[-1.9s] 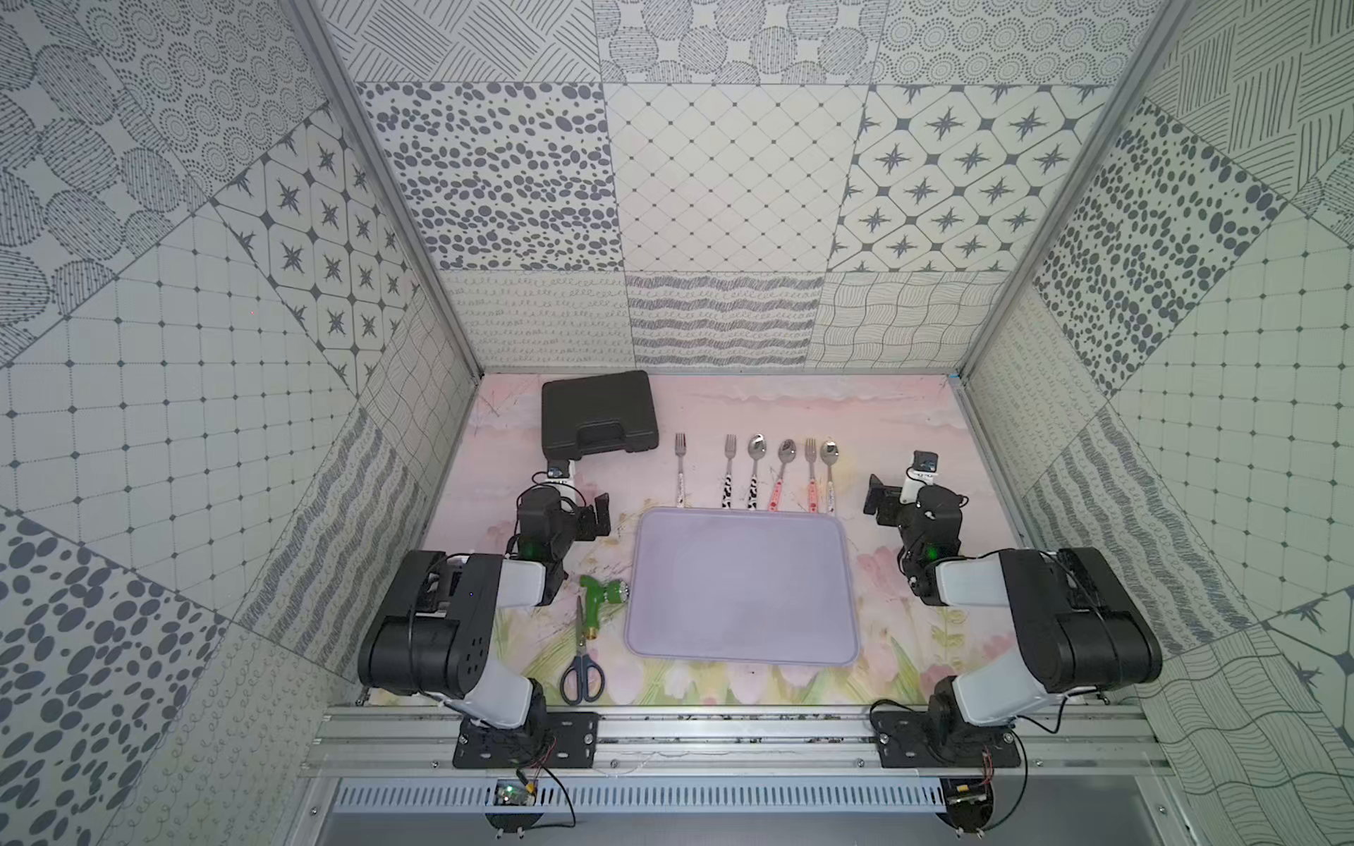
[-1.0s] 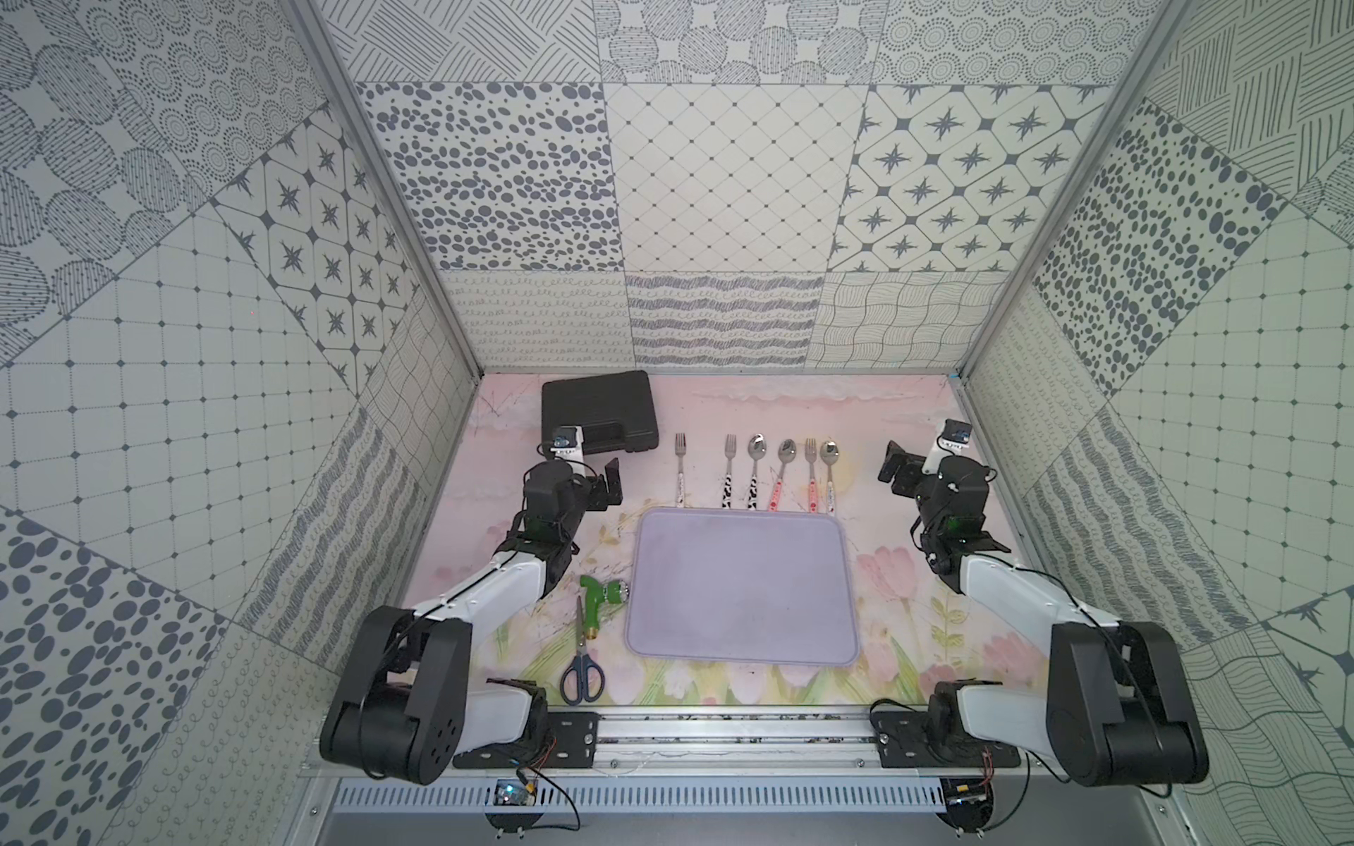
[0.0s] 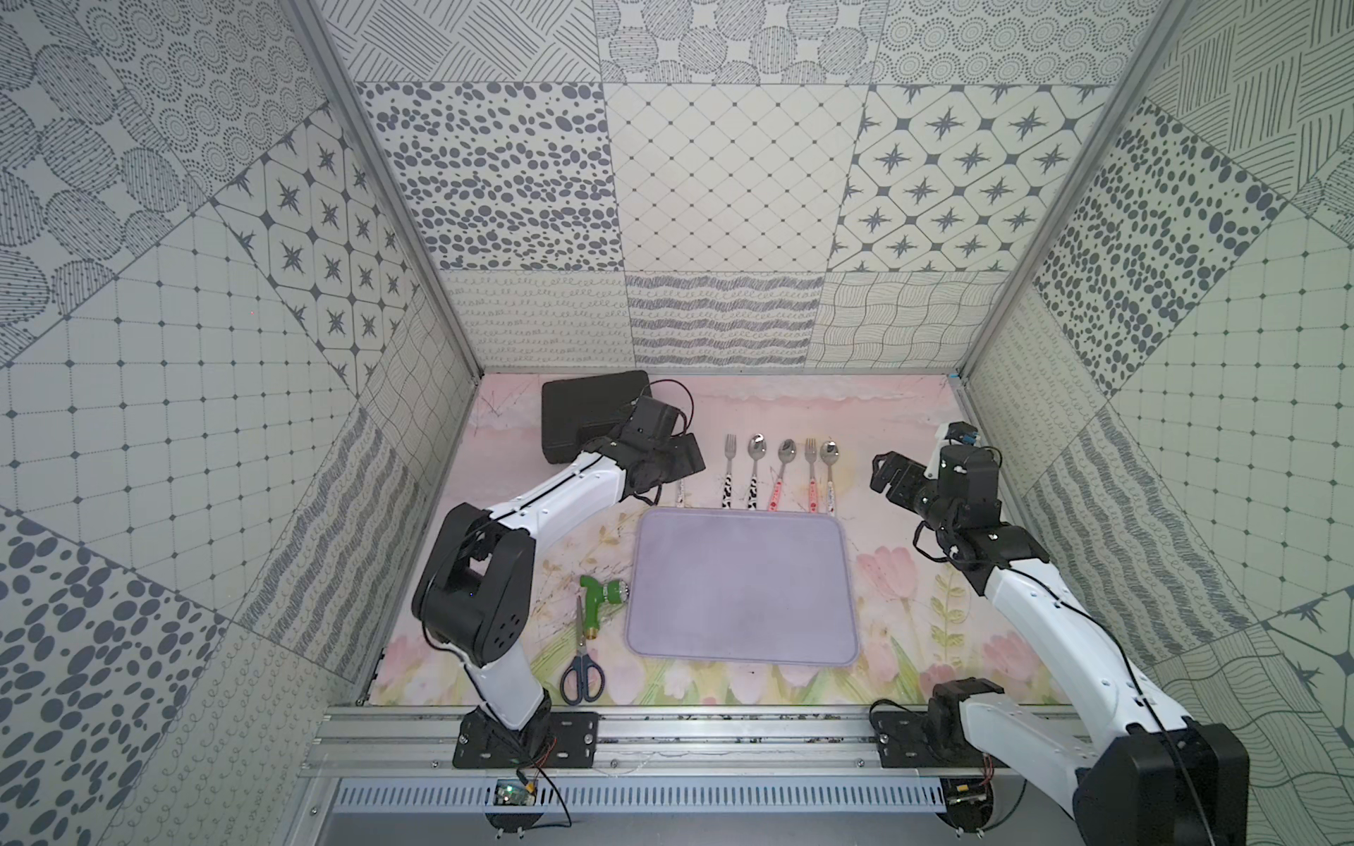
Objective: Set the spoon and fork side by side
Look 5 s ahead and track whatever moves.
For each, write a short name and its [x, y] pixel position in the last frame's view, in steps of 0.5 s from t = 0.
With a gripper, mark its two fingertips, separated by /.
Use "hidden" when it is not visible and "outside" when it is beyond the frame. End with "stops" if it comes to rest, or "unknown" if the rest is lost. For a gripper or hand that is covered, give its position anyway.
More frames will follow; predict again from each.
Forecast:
fork with black-and-white handle: [728, 472] [728, 472] [728, 472] [728, 472] [726, 469] [724, 465] [702, 490] [682, 522] [661, 564] [651, 592] [650, 598]
robot's left gripper: [659, 472]/[699, 457] [705, 483]/[737, 477] [717, 488]/[744, 487] [722, 490]/[737, 492] [725, 490]/[732, 490] [725, 483]/[731, 483] [707, 496]/[715, 497] [677, 544]/[684, 545] [656, 586]/[664, 587] [646, 615]/[654, 616] [646, 618]/[654, 619]

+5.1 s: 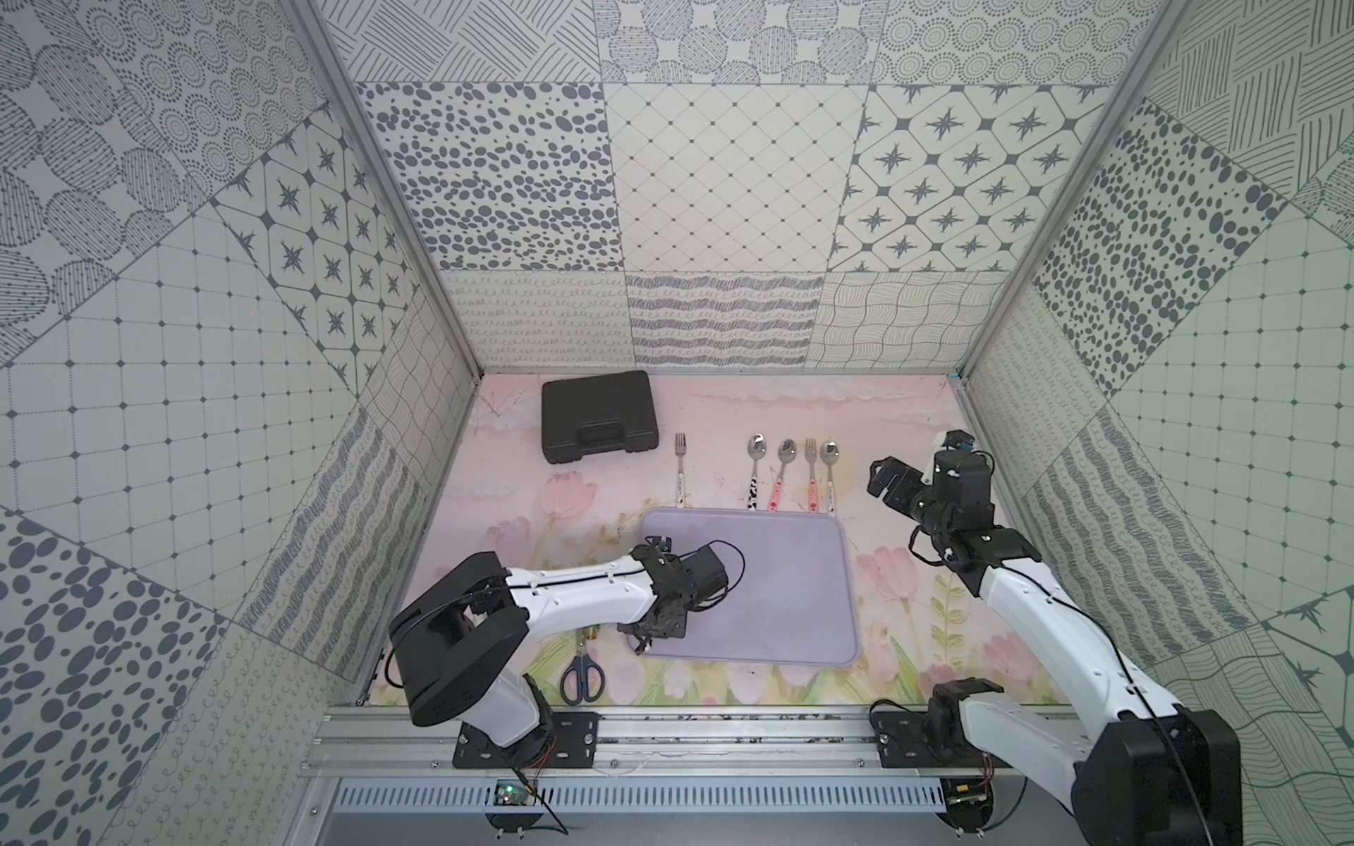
spoon with black-and-white handle: [755, 472] [755, 472] [755, 472] [755, 472] hidden [755, 472] [755, 472] [755, 472] [753, 472] [741, 470] [724, 481]
robot's left gripper: [646, 619]/[654, 620] [642, 616]/[663, 618] [658, 588]/[685, 591] [694, 544]/[722, 546] [729, 505]/[756, 508] [745, 484]/[771, 487] [744, 483]/[765, 486] [749, 485]/[759, 486] [750, 484]/[756, 485] [746, 474]/[752, 475] [725, 488]/[731, 488]
robot's right gripper: [873, 465]/[917, 488] [873, 464]/[917, 489] [872, 464]/[916, 488] [863, 466]/[908, 486] [862, 473]/[908, 491] [874, 489]/[921, 506] [881, 491]/[929, 507] [882, 492]/[930, 508] stops

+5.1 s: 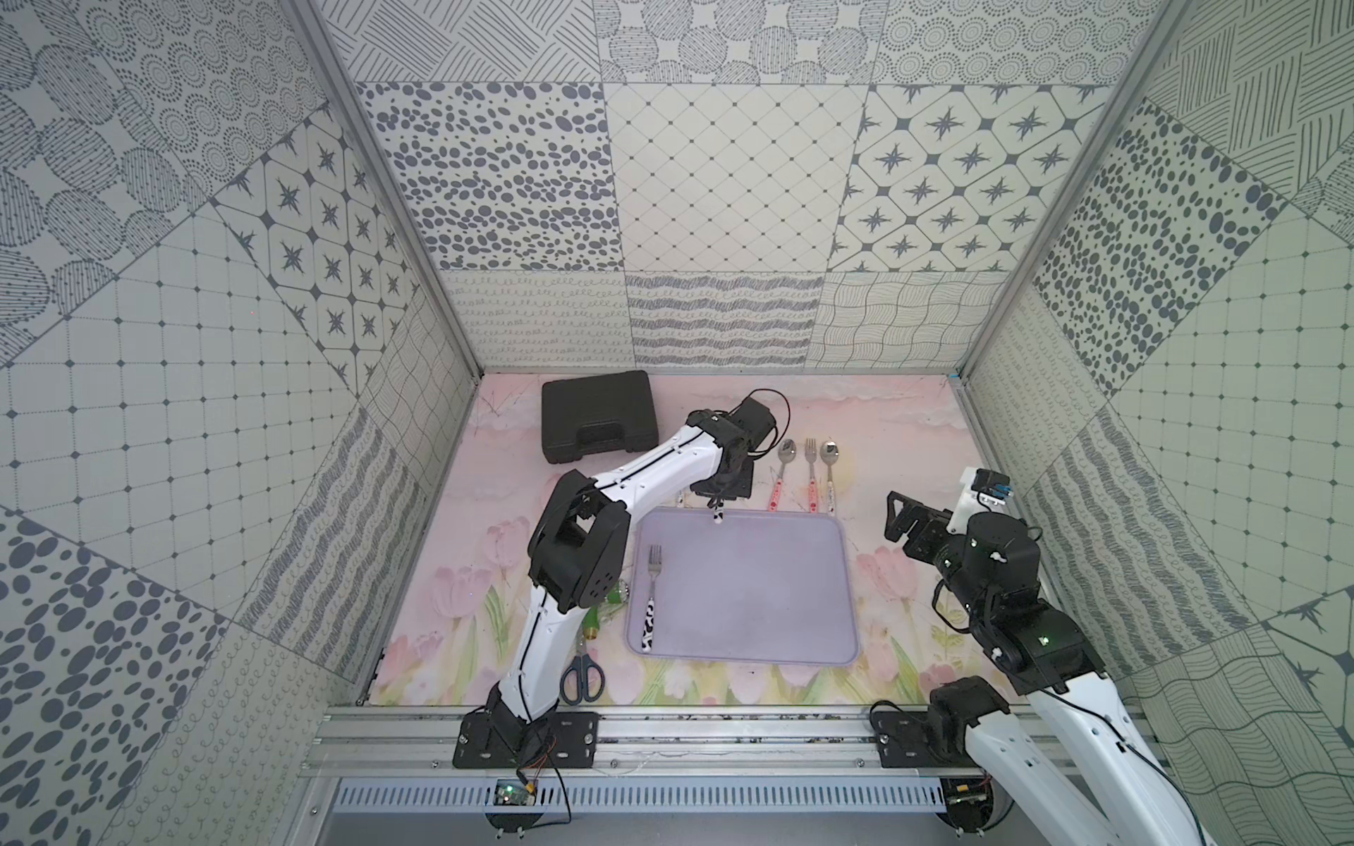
spoon with black-and-white handle: [721, 482] [693, 521] [676, 564] [671, 591] stops
robot's left gripper: [721, 491]/[726, 492] [688, 530]/[694, 530] [671, 575]/[678, 576] [667, 605]/[674, 606] [667, 613]/[673, 613] [669, 613]/[675, 613] [671, 611]/[677, 611] [669, 612]/[676, 613] [664, 611]/[680, 612] [668, 589]/[690, 590] [647, 553]/[682, 551]
robot's right gripper: [888, 495]/[939, 513] [890, 495]/[941, 513] [889, 496]/[940, 514] [889, 496]/[940, 514] [890, 496]/[941, 514] [889, 496]/[940, 515] [890, 496]/[941, 515] [890, 496]/[941, 515] [890, 496]/[941, 515] [886, 497]/[937, 515] [857, 484]/[906, 499]

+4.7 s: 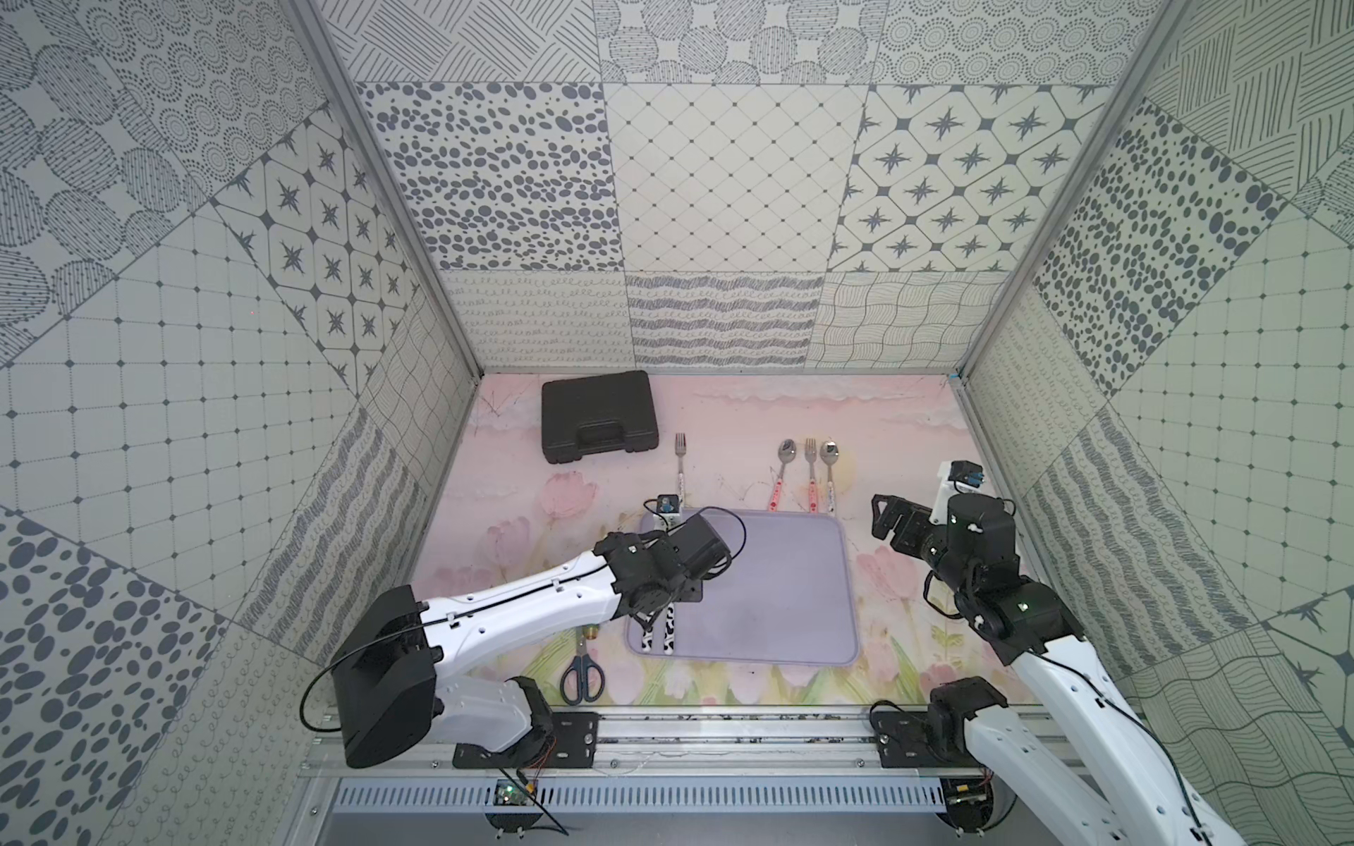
fork with pink handle: [812, 474] [812, 474] [812, 474] [812, 474] [812, 474] [812, 474] [810, 467] [798, 486] [770, 533] [746, 574] [732, 598]
robot's left gripper: [663, 571]/[690, 572] [636, 540]/[677, 537] [624, 532]/[670, 528] [620, 535]/[673, 531] [619, 532]/[672, 528] [615, 530]/[668, 526] stops
robot's right gripper: [875, 498]/[924, 515] [836, 476]/[883, 489] [813, 472]/[853, 480] [804, 475]/[831, 479] [804, 481]/[823, 485] [807, 482]/[814, 483] [807, 474]/[813, 475] [798, 484]/[804, 485] [764, 538]/[771, 539] [737, 588]/[744, 588] [729, 606]/[735, 607]

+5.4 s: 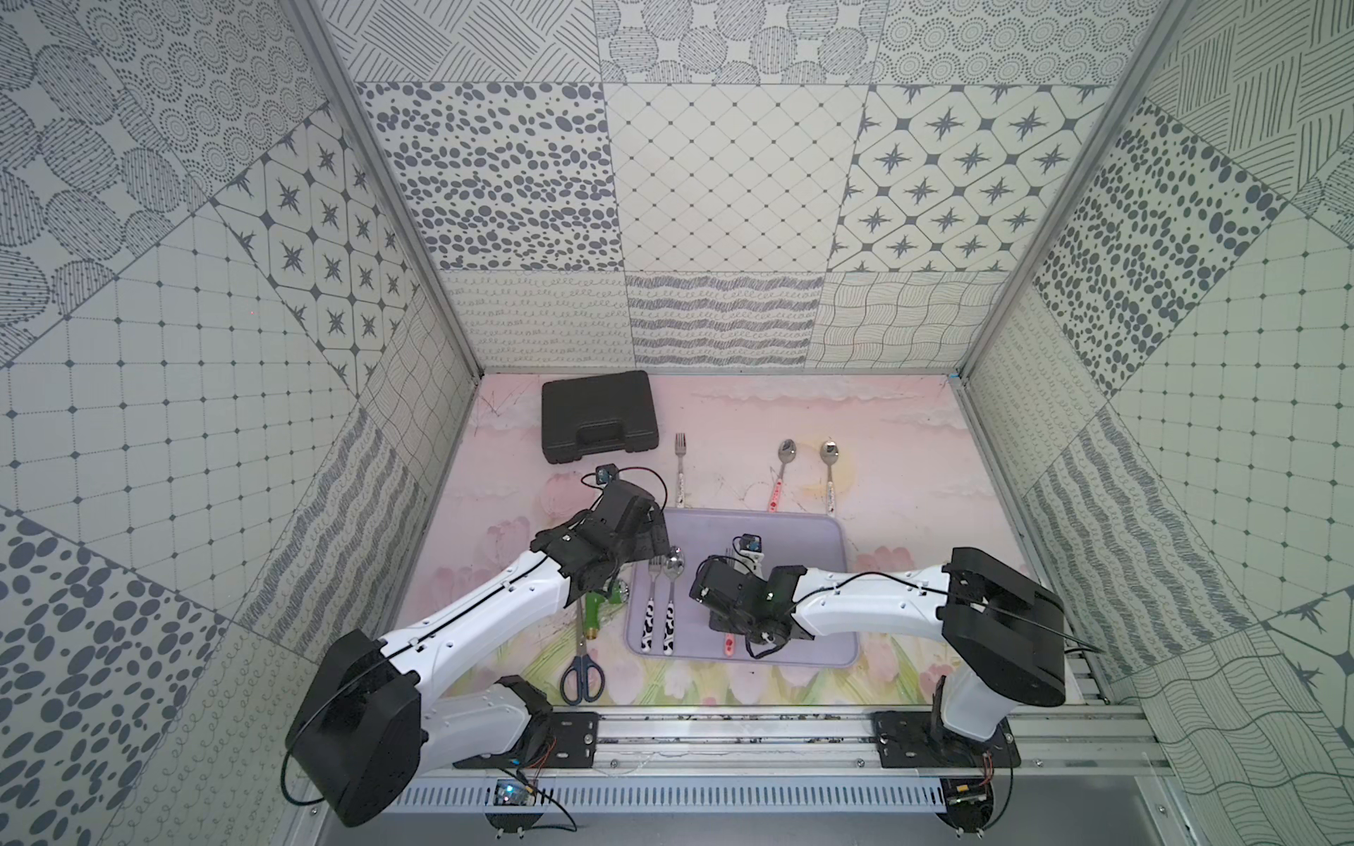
spoon with pink handle: [781, 474] [781, 474] [781, 474] [781, 474] [781, 474] [781, 474] [781, 474] [779, 474] [774, 465] [770, 492] [766, 546]
robot's right gripper: [725, 610]/[732, 611] [723, 612]/[729, 613] [717, 610]/[734, 612] [740, 563]/[758, 567] [779, 504]/[795, 509] [773, 488]/[788, 492] [769, 487]/[782, 490] [772, 487]/[779, 488] [770, 477]/[777, 478] [762, 501]/[769, 502] [758, 563]/[766, 563]

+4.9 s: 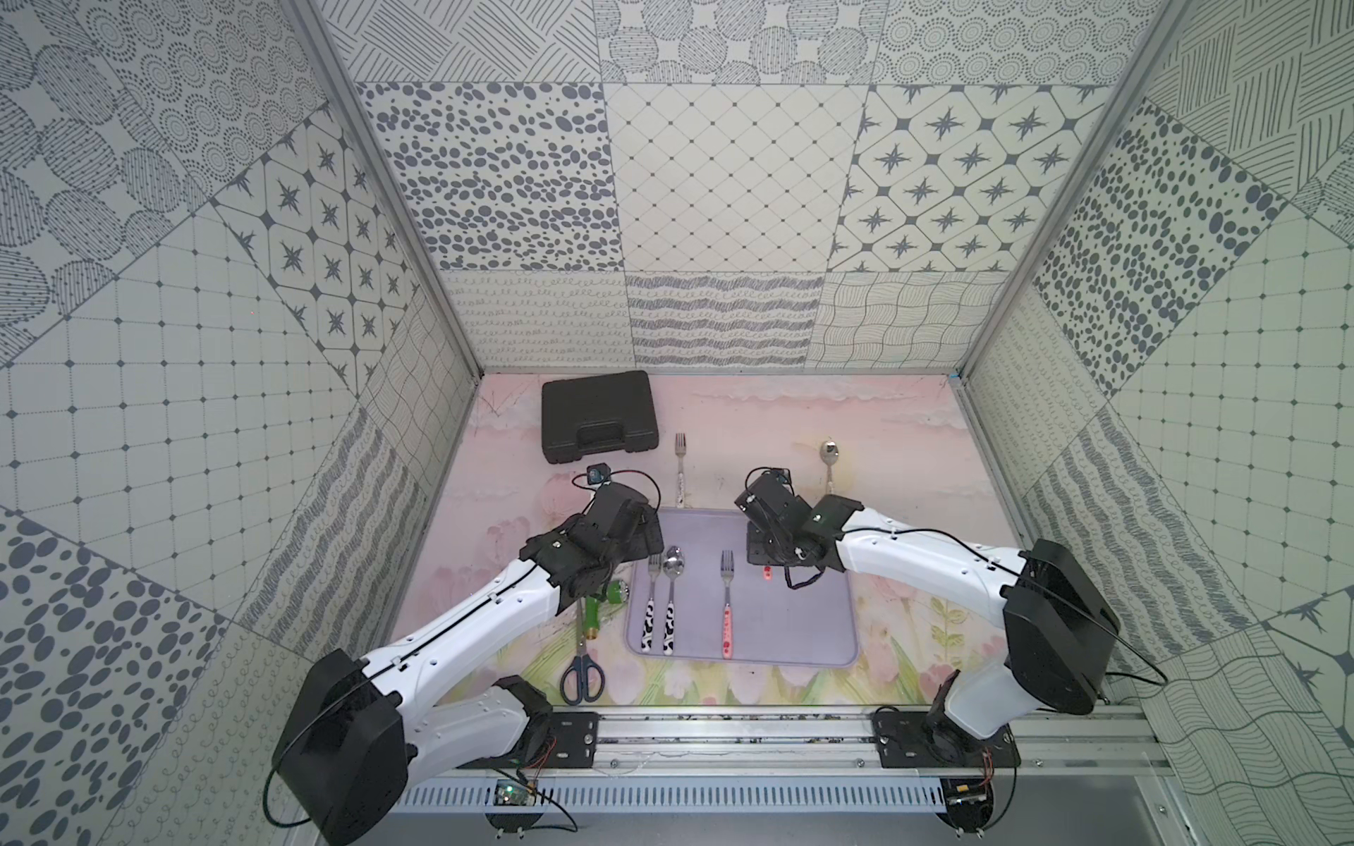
spoon with pink handle: [768, 531] [760, 580] [752, 600] stops
robot's left gripper: [598, 532]/[652, 522] [597, 533]/[651, 523] [597, 533]/[651, 523] [596, 532]/[650, 521] [595, 533]/[650, 522] [595, 533]/[650, 523] [595, 533]/[650, 523] [595, 534]/[650, 523] [610, 524]/[663, 515] [652, 486]/[698, 479] [671, 487]/[700, 484]
robot's right gripper: [760, 546]/[767, 546] [757, 599]/[765, 600] [749, 626]/[757, 627] [740, 627]/[748, 628] [741, 624]/[749, 625] [738, 624]/[746, 625] [732, 621]/[747, 624] [739, 612]/[760, 615] [765, 558]/[798, 562] [813, 530]/[864, 537] [836, 532]/[889, 537]

